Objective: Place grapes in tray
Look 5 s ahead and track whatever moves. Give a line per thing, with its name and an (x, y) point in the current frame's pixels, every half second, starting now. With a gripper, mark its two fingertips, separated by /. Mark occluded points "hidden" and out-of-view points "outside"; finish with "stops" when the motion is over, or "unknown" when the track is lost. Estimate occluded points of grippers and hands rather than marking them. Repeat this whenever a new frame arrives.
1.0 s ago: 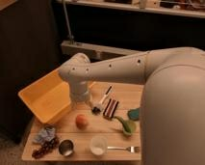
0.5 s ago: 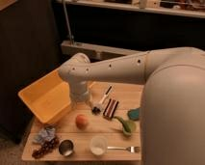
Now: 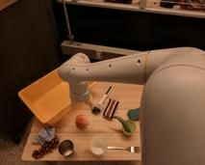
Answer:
robot's right gripper: (73, 109)/(93, 107) (73, 109)/(93, 107) (73, 109)/(93, 107) (73, 109)/(93, 107) (62, 120)/(81, 110) (53, 126)/(71, 114) (53, 127)/(71, 114) (44, 138)/(63, 124) (42, 144)/(61, 130) (40, 146)/(58, 132) (40, 147)/(57, 133)

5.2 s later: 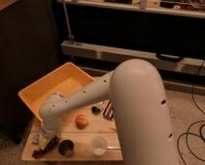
bunch of dark red grapes: (46, 148) (46, 148) (45, 148) (44, 150) (46, 137) (40, 126) (38, 122) (48, 114) (60, 99) (64, 94) (66, 96)
crumpled gray paper: (44, 135) (44, 135) (42, 135) (39, 134) (38, 136) stops
robot's right gripper: (40, 148)/(57, 134) (41, 150)/(57, 135) (45, 149)/(56, 138) (50, 143)/(51, 142) (46, 133)/(47, 132) (35, 116)/(37, 115) (34, 114)/(35, 113) (44, 109)/(45, 108) (62, 92)/(63, 91) (60, 80)/(62, 80) (63, 88)/(67, 87)

